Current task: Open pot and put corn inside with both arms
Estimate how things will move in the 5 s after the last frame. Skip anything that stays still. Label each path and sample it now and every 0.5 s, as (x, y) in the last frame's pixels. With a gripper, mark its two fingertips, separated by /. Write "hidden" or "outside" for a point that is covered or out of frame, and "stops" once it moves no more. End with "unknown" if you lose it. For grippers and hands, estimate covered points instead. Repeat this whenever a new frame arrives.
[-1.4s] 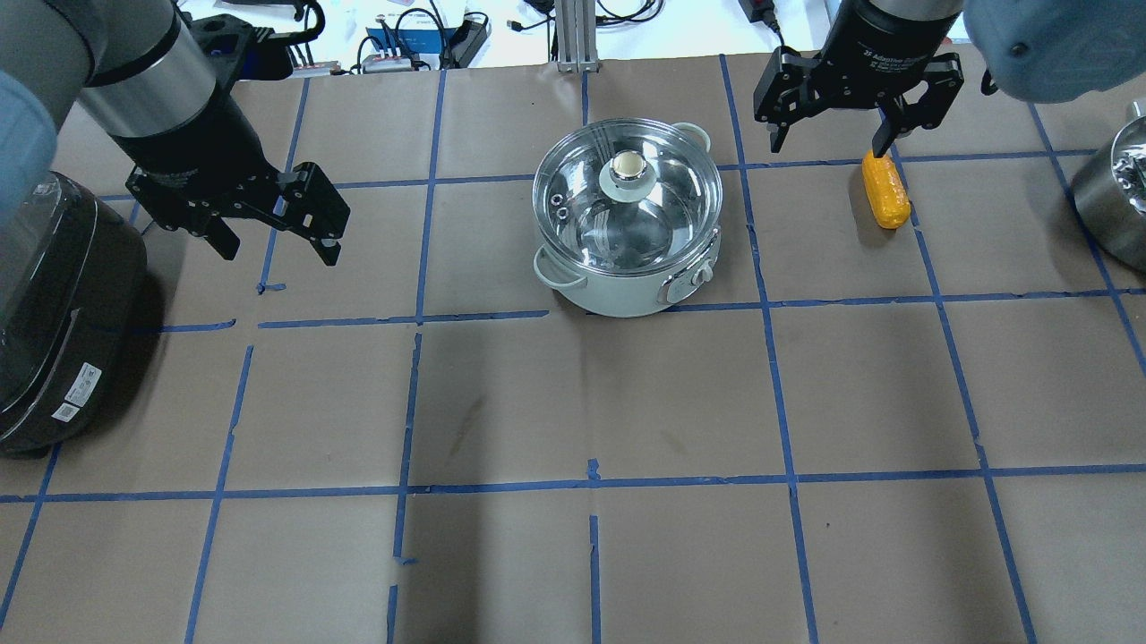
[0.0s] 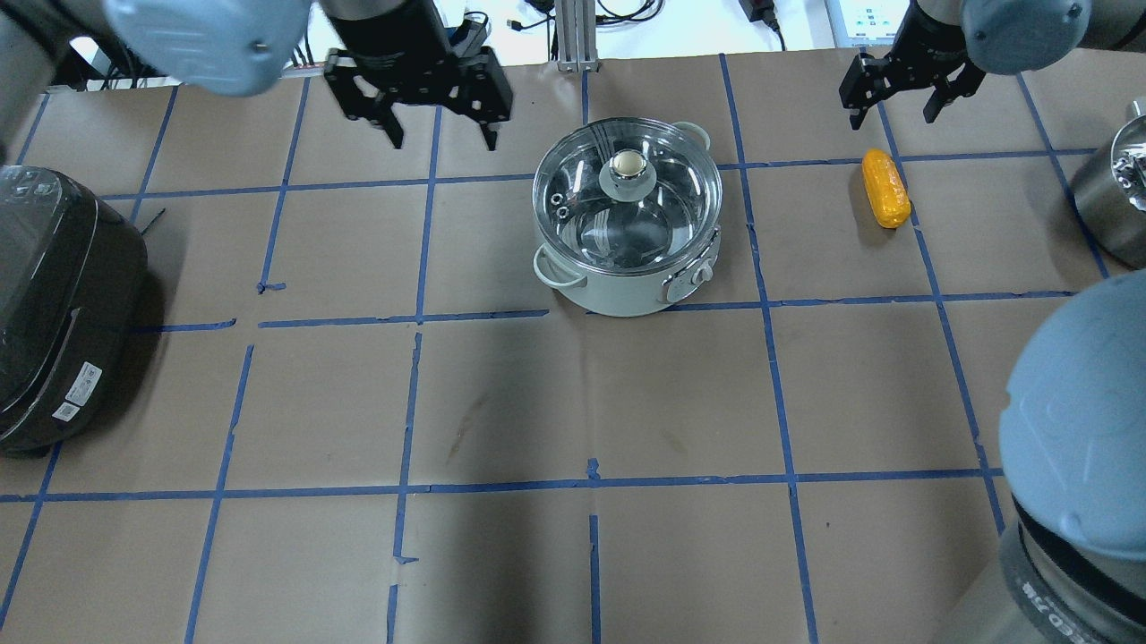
glass pot lid: (627, 191) (627, 191) (628, 192) (612, 183) (517, 136) (324, 144) (326, 181) (346, 212) (354, 222) stops
yellow corn cob: (885, 188) (885, 188) (901, 183) (912, 163) (883, 140) (714, 155) (657, 189) (633, 213) stops
robot's left gripper: (409, 144)/(493, 145) (576, 153)/(649, 152) (600, 167)/(668, 166) (609, 157)/(646, 161) (518, 93)/(559, 100) (302, 104)/(341, 110) (279, 157)/(311, 163) (327, 187)/(355, 190) (318, 190)/(360, 196) (272, 175)/(334, 183) (239, 178)/(316, 192)
robot's right gripper: (857, 126)/(924, 120) (867, 177)/(919, 173) (876, 190)/(901, 188) (904, 159)/(932, 158) (878, 133)/(909, 130) (694, 153)/(723, 151) (621, 192)/(648, 189) (618, 213)/(647, 210) (607, 205)/(669, 199) (651, 167)/(727, 163) (756, 150)/(846, 150)

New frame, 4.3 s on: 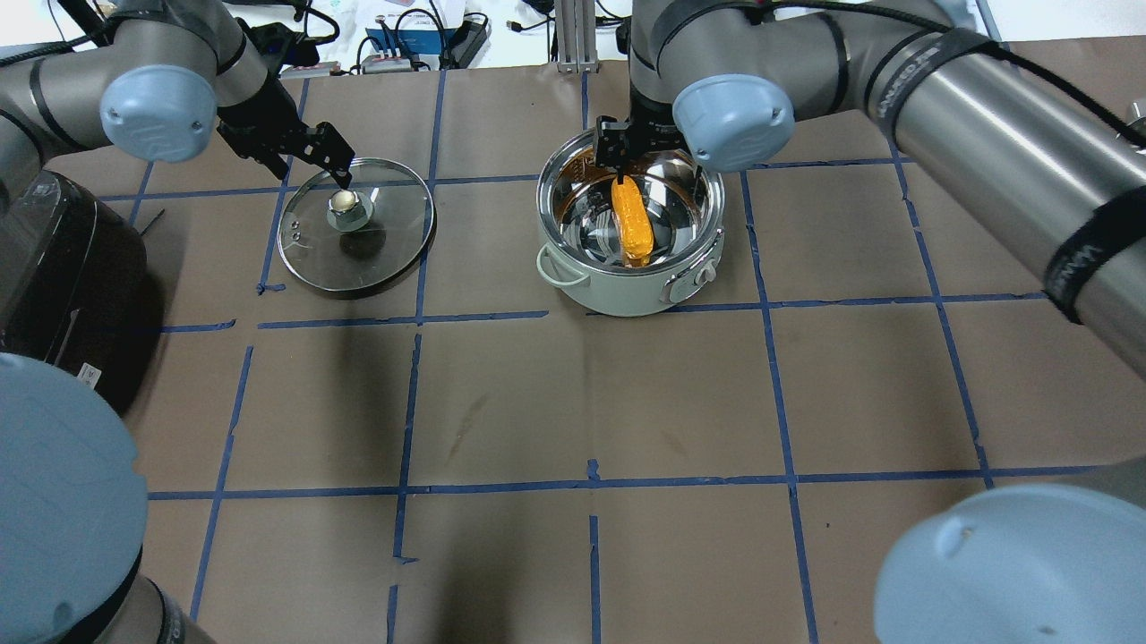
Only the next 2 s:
robot's left gripper: (288, 176)/(346, 184) (247, 175)/(319, 185) (241, 183)/(320, 198) (244, 187)/(323, 202) (239, 197)/(321, 213)
robot's right gripper: (625, 177)/(695, 172) (726, 153)/(813, 153) (771, 150)/(862, 147) (783, 152)/(881, 149) (790, 165)/(892, 162)

